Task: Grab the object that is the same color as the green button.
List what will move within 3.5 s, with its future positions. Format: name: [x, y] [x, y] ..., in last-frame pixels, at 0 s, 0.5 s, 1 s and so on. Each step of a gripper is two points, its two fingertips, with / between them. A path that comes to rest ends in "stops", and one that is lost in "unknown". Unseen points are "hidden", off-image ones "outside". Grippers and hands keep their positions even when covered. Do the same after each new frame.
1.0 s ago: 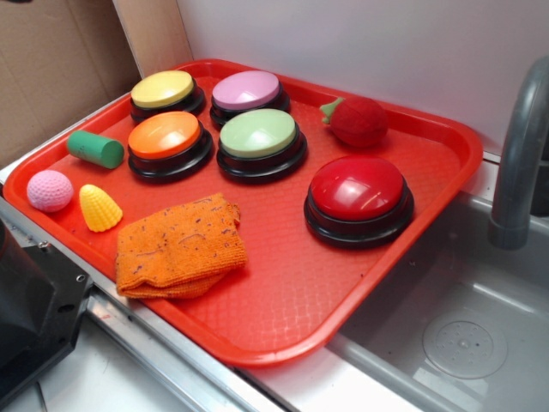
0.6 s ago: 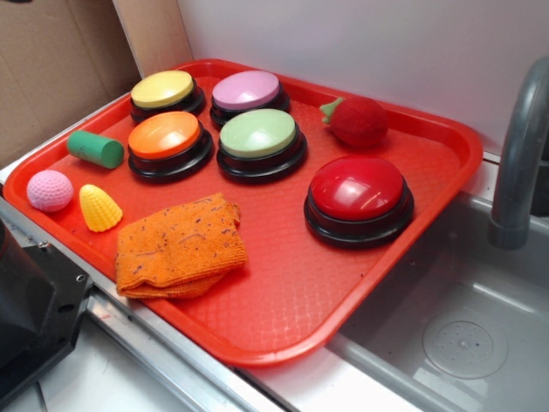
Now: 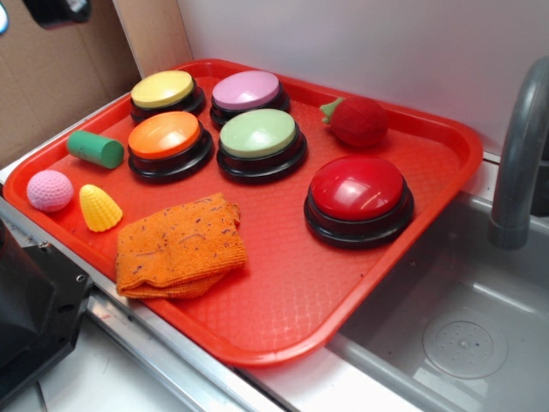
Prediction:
green cylinder: [95, 149] [95, 149] [95, 149] [93, 151] [82, 158] [87, 150] [86, 116] [85, 82]
robot's right gripper: [3, 38]/[69, 28] [27, 95]/[93, 72] [43, 132]/[101, 108] [55, 161]/[108, 136] [62, 168]/[112, 141] [74, 170]/[111, 149] [69, 148]/[111, 132] [87, 86]/[131, 78]

